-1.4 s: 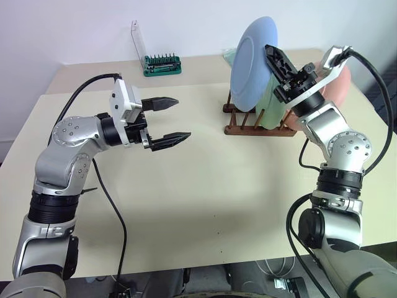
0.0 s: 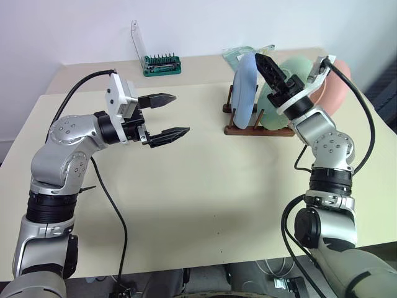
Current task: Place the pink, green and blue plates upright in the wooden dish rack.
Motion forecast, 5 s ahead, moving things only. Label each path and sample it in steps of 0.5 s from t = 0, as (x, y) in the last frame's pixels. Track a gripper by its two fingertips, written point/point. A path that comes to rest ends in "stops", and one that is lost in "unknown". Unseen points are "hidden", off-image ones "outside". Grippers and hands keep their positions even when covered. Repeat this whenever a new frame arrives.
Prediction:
green plate: (285, 93) (284, 97) (285, 98) (286, 97) (278, 94) (274, 92) (272, 92) (273, 92) (276, 93) stops
pink plate: (318, 96) (316, 95) (316, 95) (318, 96) (318, 96) (318, 96) (315, 95) (310, 94) stops
left gripper: (176, 97)/(190, 129) (177, 98)/(190, 129) (181, 100)/(192, 132) (185, 101)/(196, 134) (185, 101)/(197, 134) (184, 100)/(197, 132) (184, 100)/(197, 132) (184, 101)/(197, 133) (178, 100)/(192, 130) (169, 98)/(185, 125) (166, 113)/(183, 139)
right gripper: (256, 53)/(257, 59) (294, 51)/(295, 56) (314, 86)/(314, 90) (307, 111)/(306, 114) (293, 106)/(291, 109) (327, 66)/(325, 71) (365, 68)/(363, 73) (343, 74)/(341, 78) (315, 76)/(309, 90) (288, 80)/(277, 107) (264, 114)/(256, 146)

